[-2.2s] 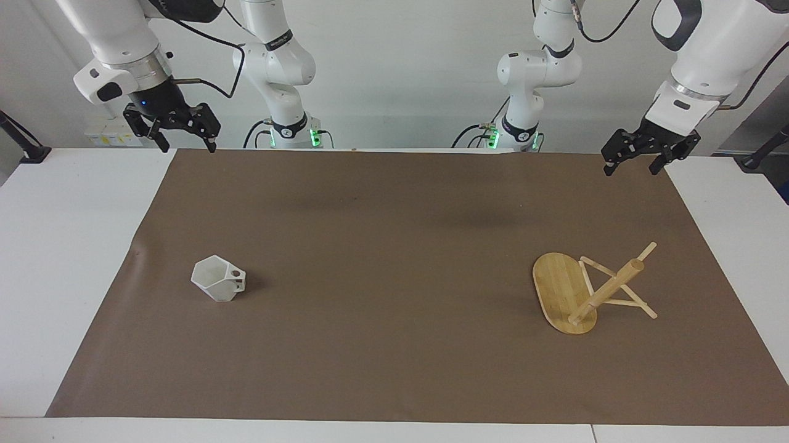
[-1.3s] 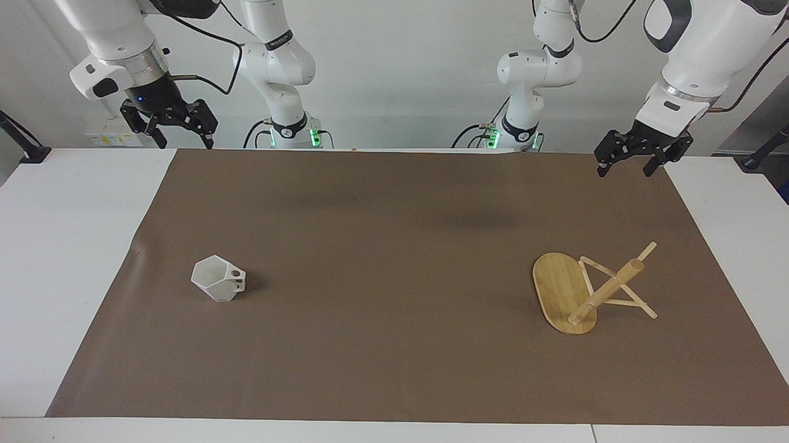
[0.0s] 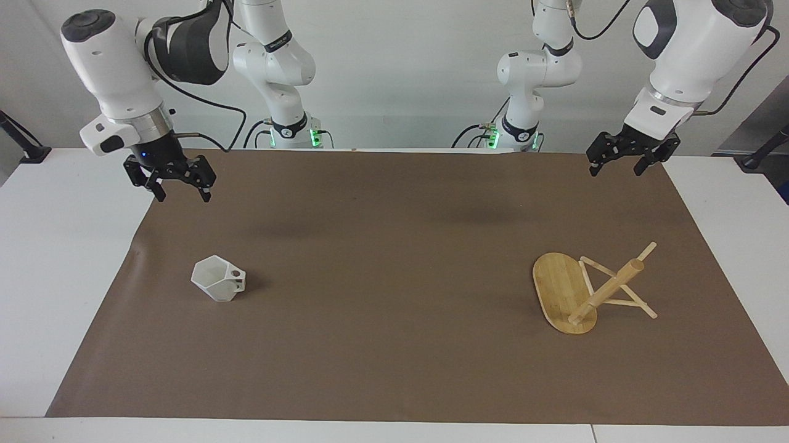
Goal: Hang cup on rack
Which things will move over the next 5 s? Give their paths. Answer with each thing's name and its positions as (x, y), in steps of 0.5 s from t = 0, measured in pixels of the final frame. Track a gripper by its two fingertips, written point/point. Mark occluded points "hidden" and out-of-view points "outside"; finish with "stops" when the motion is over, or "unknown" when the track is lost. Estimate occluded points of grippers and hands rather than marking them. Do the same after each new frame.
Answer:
robot's right gripper: (165, 200)/(207, 201) (171, 240)/(211, 240) (166, 255)/(205, 254) (175, 260)/(211, 259) (178, 269)/(210, 268) (180, 273)/(207, 272) (178, 274)/(200, 273) (180, 271)/(200, 271) (184, 271)/(196, 271) (189, 271)/(190, 271) (186, 259)/(188, 259)

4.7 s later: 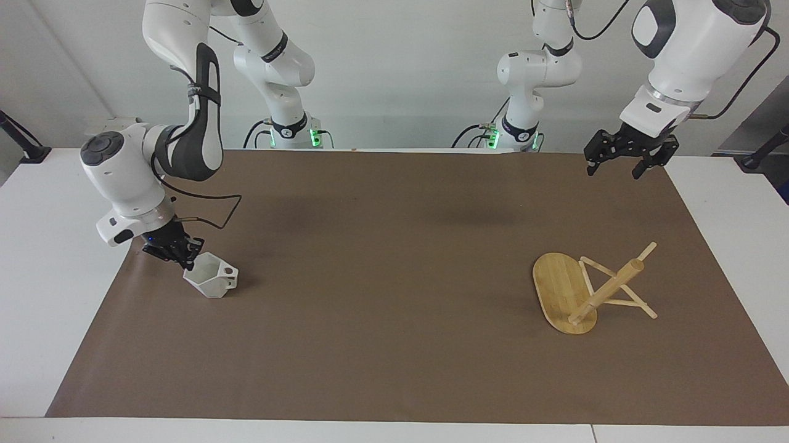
white hexagonal cup: (211, 274) (214, 255) (260, 230) (313, 208) (356, 188) (399, 175) (458, 177) (475, 170) (484, 168) (483, 171) (482, 174)
robot's left gripper: (592, 172)/(635, 174) (591, 172)/(634, 175) (592, 172)/(635, 177) (593, 172)/(637, 182) (597, 174)/(637, 193) (585, 168)/(618, 197) (547, 168)/(573, 200) (510, 176)/(532, 207) (494, 176)/(512, 206) (492, 175)/(510, 205) (488, 173)/(509, 203)
robot's right gripper: (189, 268)/(191, 268) (190, 248)/(192, 248) (234, 224)/(236, 224) (285, 205)/(287, 204) (326, 191)/(328, 190) (370, 179)/(372, 178) (432, 180)/(434, 179) (442, 175)/(444, 173) (455, 172)/(456, 171) (453, 174)/(454, 173) (451, 178)/(452, 177)

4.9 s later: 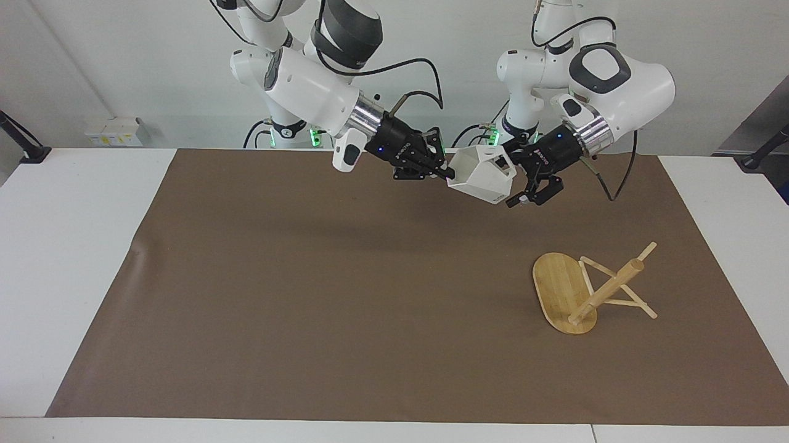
white hexagonal cup: (482, 174) (481, 175) (481, 175) (481, 175) (481, 175) (481, 175) (481, 175) (481, 175) (484, 177) (502, 195) (522, 225)
robot's left gripper: (489, 174)/(509, 204) (489, 172)/(510, 202) (483, 182)/(503, 213) (478, 177)/(496, 209) (481, 172)/(500, 204) (482, 171)/(500, 203) (480, 176)/(495, 201) (480, 176)/(494, 201) (483, 179)/(499, 204) (501, 194)/(521, 219) (522, 226)/(551, 245)
robot's right gripper: (451, 177)/(453, 176) (451, 178)/(452, 177) (451, 178)/(452, 177) (451, 178)/(452, 177) (450, 178)/(452, 177) (450, 178)/(452, 177) (450, 179)/(451, 178) (450, 179)/(451, 178) (439, 187)/(457, 172) (414, 199)/(445, 174) (334, 233)/(372, 215)

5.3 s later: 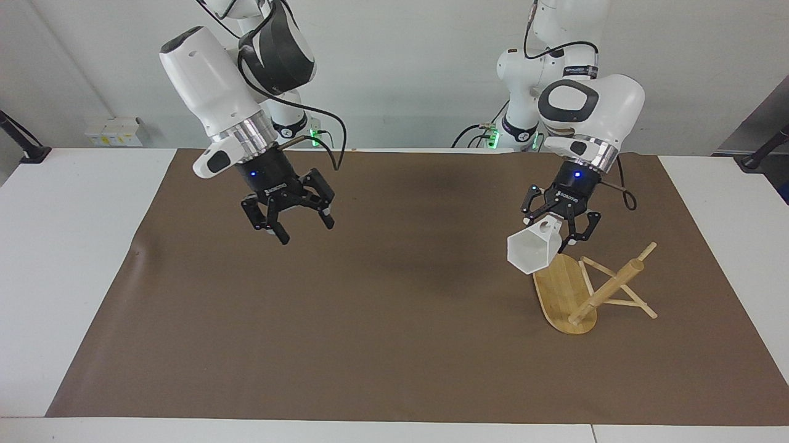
white hexagonal cup: (535, 245) (531, 262) (540, 268) (561, 272) (578, 277) (588, 281) (592, 284) (594, 286) (590, 289) stops
robot's left gripper: (528, 237)/(559, 253) (520, 252)/(551, 265) (528, 258)/(559, 269) (545, 262)/(578, 272) (559, 267)/(592, 277) (564, 270)/(595, 279) (574, 273)/(605, 281) (572, 274)/(601, 281) (568, 272)/(603, 280) (569, 271)/(607, 280) (580, 268)/(619, 279)
robot's right gripper: (291, 241)/(332, 227) (216, 232)/(263, 229) (188, 224)/(235, 224) (168, 202)/(215, 205) (147, 190)/(191, 195) stops

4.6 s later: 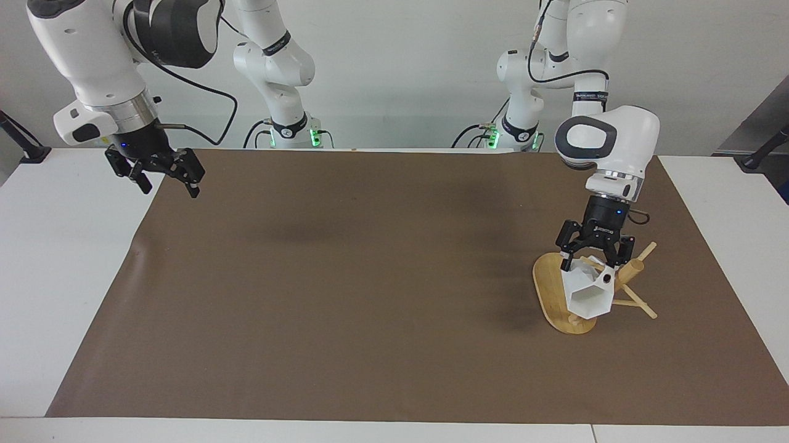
robot's left gripper: (568, 271)/(606, 280) (584, 266)/(622, 278) (583, 259)/(620, 273) (577, 243)/(611, 257) (597, 224)/(631, 236) (607, 200)/(646, 206) (593, 188)/(636, 191) (594, 188)/(637, 191) (604, 185)/(647, 187) (614, 172)/(658, 174) (617, 177)/(661, 178)

